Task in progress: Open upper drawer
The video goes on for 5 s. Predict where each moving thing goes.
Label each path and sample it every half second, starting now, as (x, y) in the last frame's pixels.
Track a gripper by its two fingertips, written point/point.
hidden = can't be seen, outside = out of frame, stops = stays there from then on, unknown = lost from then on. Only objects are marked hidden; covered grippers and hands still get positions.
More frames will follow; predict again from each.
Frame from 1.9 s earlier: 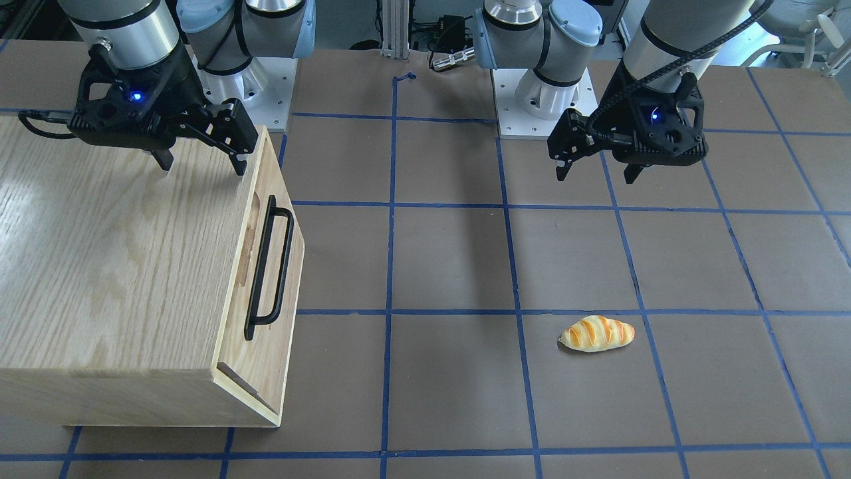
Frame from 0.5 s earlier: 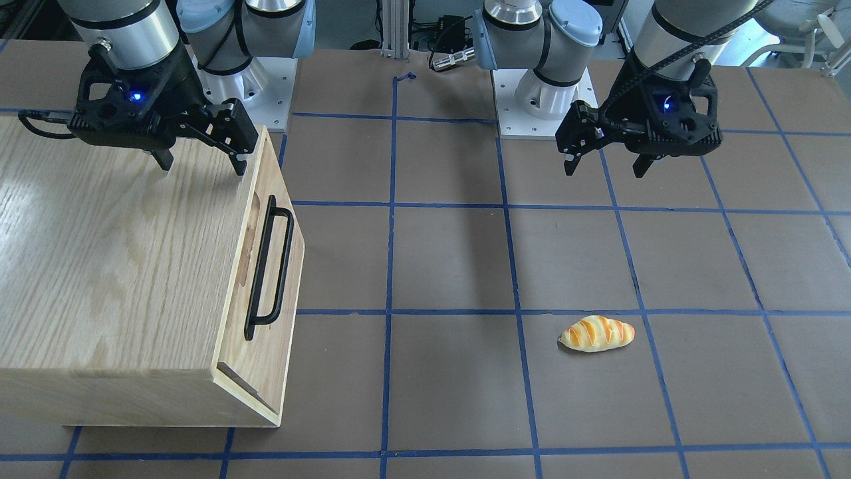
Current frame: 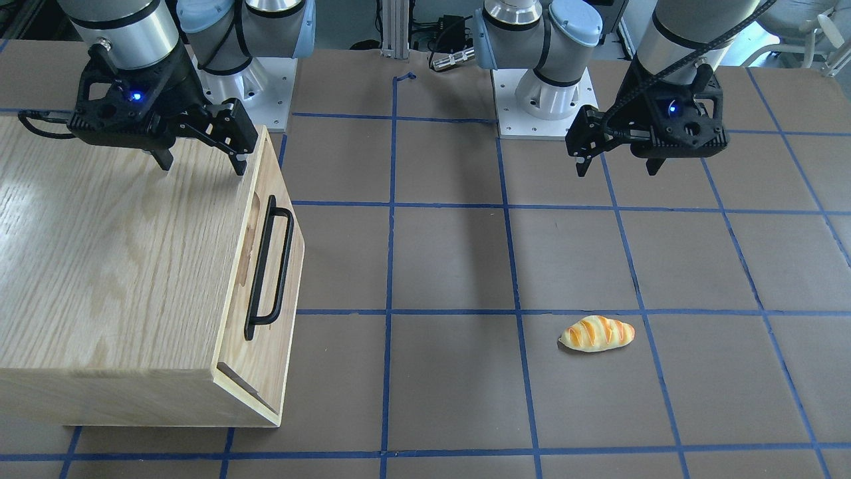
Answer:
robot's left gripper: (645, 171)/(582, 173) (610, 183)/(545, 183) (523, 203)/(461, 202) (452, 223)/(389, 220) (401, 237)/(337, 234) (370, 243)/(305, 241) (356, 249)/(291, 246) (344, 253)/(279, 250) (339, 255)/(275, 251) stops

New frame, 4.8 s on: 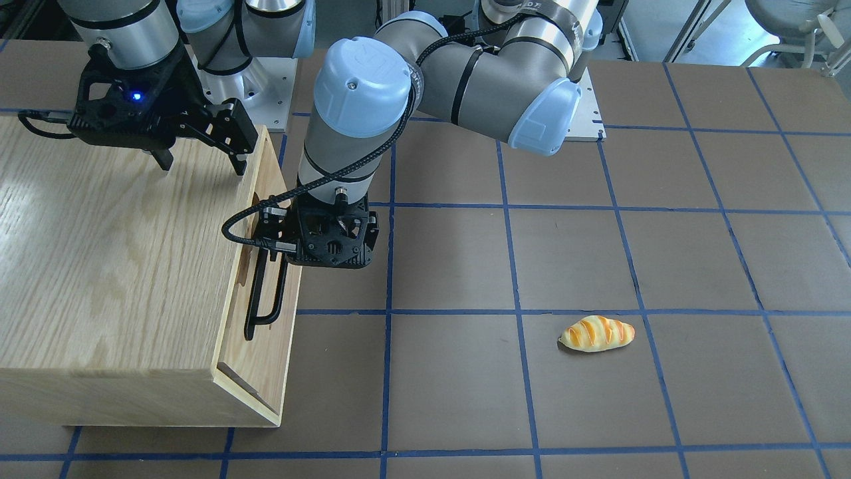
wooden upper drawer with black handle: (170, 278) (173, 278) (175, 278) (179, 278) (188, 278) (199, 278) (209, 278) (225, 279) (246, 280) (262, 280) (276, 281)
robot's left gripper: (339, 260)/(276, 256) (340, 262)/(278, 258) (347, 265)/(285, 263) (355, 269)/(292, 266) (362, 272)/(299, 269) (367, 275)/(304, 271) (378, 281)/(315, 277) (399, 284)/(336, 282) (424, 295)/(361, 293) (438, 300)/(375, 298) (458, 303)/(395, 303)

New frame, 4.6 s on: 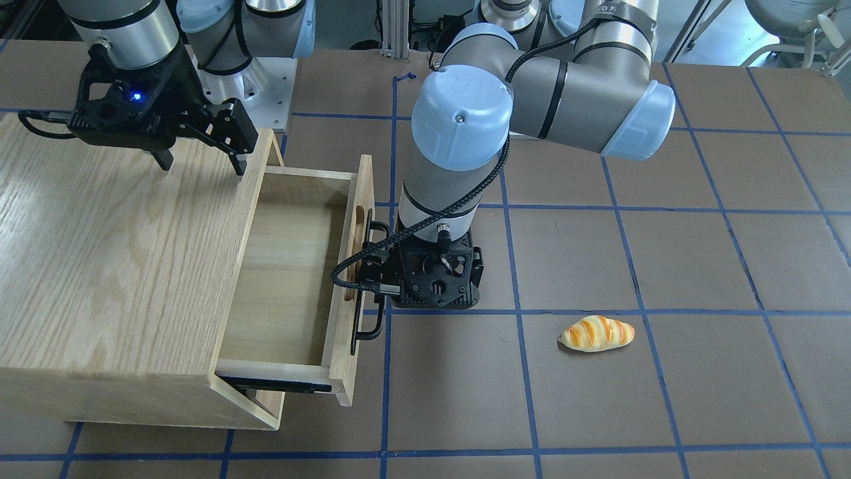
wooden upper drawer with black handle: (267, 281) (279, 281) (292, 281) (300, 281) stops
robot's left gripper: (444, 301)/(381, 300) (464, 303)/(402, 305) (476, 299)/(414, 302) (478, 295)/(416, 298) (476, 281)/(413, 283) (487, 255)/(421, 256) (523, 244)/(455, 242) (582, 236)/(513, 236) (626, 240)/(561, 243) (643, 227)/(577, 226) (648, 209)/(582, 208)

